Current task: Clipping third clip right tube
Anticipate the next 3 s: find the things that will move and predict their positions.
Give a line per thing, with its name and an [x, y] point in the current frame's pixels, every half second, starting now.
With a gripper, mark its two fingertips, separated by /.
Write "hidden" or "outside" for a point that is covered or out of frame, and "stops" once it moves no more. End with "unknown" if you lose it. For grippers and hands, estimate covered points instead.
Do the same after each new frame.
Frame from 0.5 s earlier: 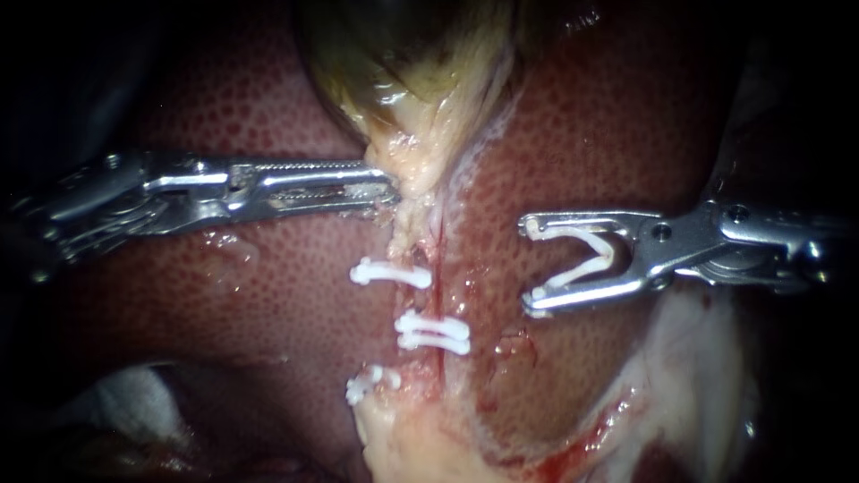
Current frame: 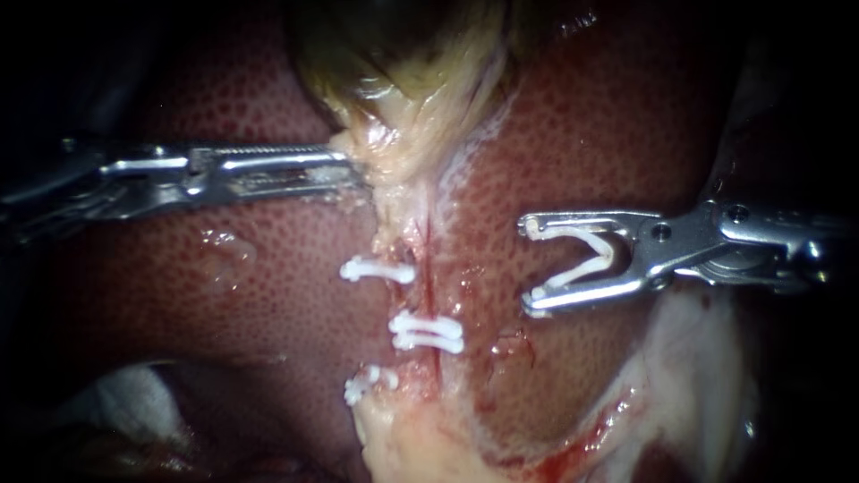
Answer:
white surgical clip: [573, 258] [526, 266] [478, 273] [413, 290] [398, 313] [394, 297] [391, 285]
green gallbladder with fatty neck: [400, 81] [392, 76] [384, 71] stops
left gripper: [360, 162]/[365, 181] [329, 143]/[335, 162] [299, 125]/[304, 143] stops
right gripper: [521, 224]/[525, 307] [477, 234]/[478, 311] [434, 244]/[431, 315] [374, 262]/[372, 329] [360, 290]/[356, 356] [348, 274]/[350, 336] [345, 273]/[345, 311]

